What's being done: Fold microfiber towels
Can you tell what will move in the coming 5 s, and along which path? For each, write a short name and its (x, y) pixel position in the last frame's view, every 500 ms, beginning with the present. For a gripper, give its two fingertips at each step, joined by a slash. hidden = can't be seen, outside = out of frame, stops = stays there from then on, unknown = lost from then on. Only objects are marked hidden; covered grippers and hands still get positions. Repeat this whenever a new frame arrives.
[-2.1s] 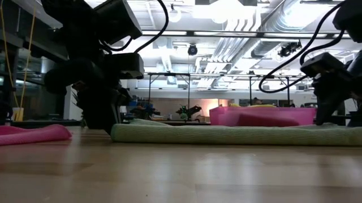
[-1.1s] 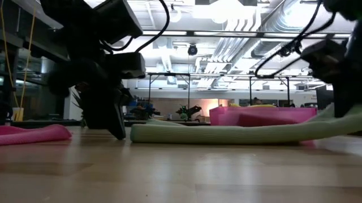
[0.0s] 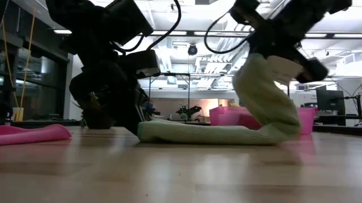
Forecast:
green microfiber towel: (240, 117) (226, 116) (219, 118) (216, 117) (211, 121) (206, 125) (206, 125) (204, 125) (199, 124) (196, 118) (213, 94)
robot's left gripper: (145, 142)/(145, 142) (146, 142)/(146, 142) (146, 142)/(146, 142) (146, 142)/(146, 142) (146, 142)/(146, 142) (144, 141)/(144, 141) (143, 140)/(143, 140) (144, 139)/(144, 139) (144, 139)/(144, 139) (142, 140)/(142, 140) (110, 117)/(110, 117)
robot's right gripper: (241, 79)/(241, 79) (203, 80)/(203, 80) (192, 91)/(193, 93) (183, 84)/(188, 89) (170, 62)/(187, 85) (231, 74)/(247, 89) (246, 100)/(266, 122) (244, 117)/(265, 139) (225, 110)/(242, 135) (231, 119)/(235, 125) (230, 61)/(230, 62)

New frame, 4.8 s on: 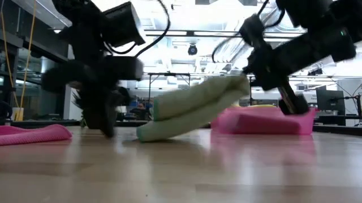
green microfiber towel: (193, 109) (243, 71) (234, 54) (248, 77) (261, 100) (262, 101) (262, 101) (262, 101) (262, 105) stops
robot's left gripper: (112, 138)/(112, 138) (130, 71)/(130, 71) (145, 13)/(145, 13) (144, 17)/(144, 17) (142, 20)/(142, 20) (142, 20)/(142, 20) (142, 20)/(142, 20) (143, 21)/(143, 21) (143, 22)/(143, 22) (141, 28)/(141, 28) (142, 31)/(142, 31)
robot's right gripper: (226, 92)/(226, 92) (251, 43)/(252, 43) (243, 30)/(243, 30) (249, 65)/(249, 65) (276, 99)/(276, 99) (278, 100)/(281, 102) (271, 81)/(281, 85) (256, 93)/(257, 94) (251, 107)/(251, 107) (247, 128)/(247, 128) (246, 89)/(246, 89)

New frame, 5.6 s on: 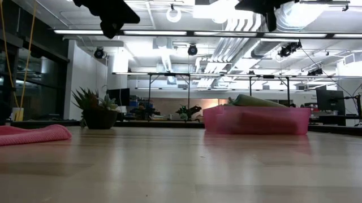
robot's left gripper: (139, 22)/(139, 22) (106, 9)/outside outside outside outside outside outside outside outside outside outside
robot's right gripper: (235, 10)/(235, 10) (226, 9)/(227, 14) (219, 17)/(223, 27) (220, 19)/(224, 29) (220, 20)/(225, 29) (220, 22)/(225, 31) (216, 33)/(222, 41) (216, 33)/(221, 41) (216, 33)/(222, 42) (216, 33)/(222, 42) (210, 15)/(213, 26)

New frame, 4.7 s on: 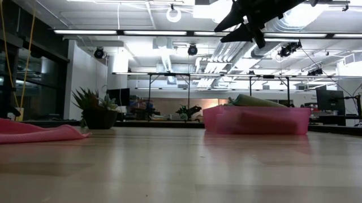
pink microfiber towel: (32, 133) (32, 133) (32, 133) (31, 132) (30, 131) (29, 130) (31, 132) (32, 133) (32, 133) (32, 133) (44, 133)
robot's left gripper: outside (22, 35)/(22, 35) outside outside outside outside outside outside outside outside outside
robot's right gripper: (215, 32)/(221, 41) (210, 13)/(213, 24) (210, 16)/(213, 27) (212, 23)/(216, 33) (212, 23)/(216, 33) (212, 23)/(216, 33) (212, 24)/(216, 34) (212, 23)/(216, 33) (212, 22)/(216, 33) (212, 23)/(216, 33) (213, 27)/(218, 36)

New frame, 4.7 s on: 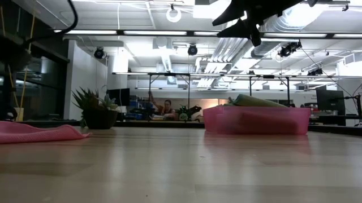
pink microfiber towel: (32, 133) (52, 134) (109, 134) (109, 134) (109, 134) (108, 134) (108, 134) (116, 124) (137, 100) (140, 89) (136, 87)
robot's left gripper: outside outside (107, 125)/(107, 125) (112, 41)/(112, 41) (100, 100)/(99, 97) (111, 132)/(109, 134) (108, 131)/(108, 131) (126, 88)/(126, 88) (144, 25)/(144, 25) outside outside
robot's right gripper: (213, 25)/(217, 35) (213, 25)/(217, 36) (212, 24)/(217, 34) (212, 23)/(216, 33) (212, 23)/(216, 34) (213, 26)/(217, 36) (213, 26)/(218, 37) (213, 26)/(218, 37) (223, 52)/(227, 64) (223, 76)/(223, 85) (210, 96)/(208, 98)

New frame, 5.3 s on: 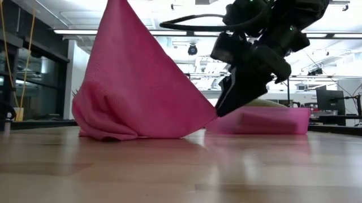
pink microfiber towel: (134, 87) (134, 87) (134, 87) (134, 87) (134, 87) (146, 81) (159, 72) (165, 58) (164, 73) (151, 92) (141, 99)
robot's left gripper: outside outside outside outside outside outside outside outside (114, 14)/(114, 14) (76, 41)/(76, 41) outside
robot's right gripper: (217, 115)/(213, 117) (212, 116)/(209, 117) (211, 116)/(210, 116) (211, 116)/(211, 116) (211, 116)/(211, 116) (213, 85)/(213, 85) (226, 30)/(226, 30) outside (228, 19)/(228, 19) (247, 58)/(247, 58) (323, 43)/(323, 43)

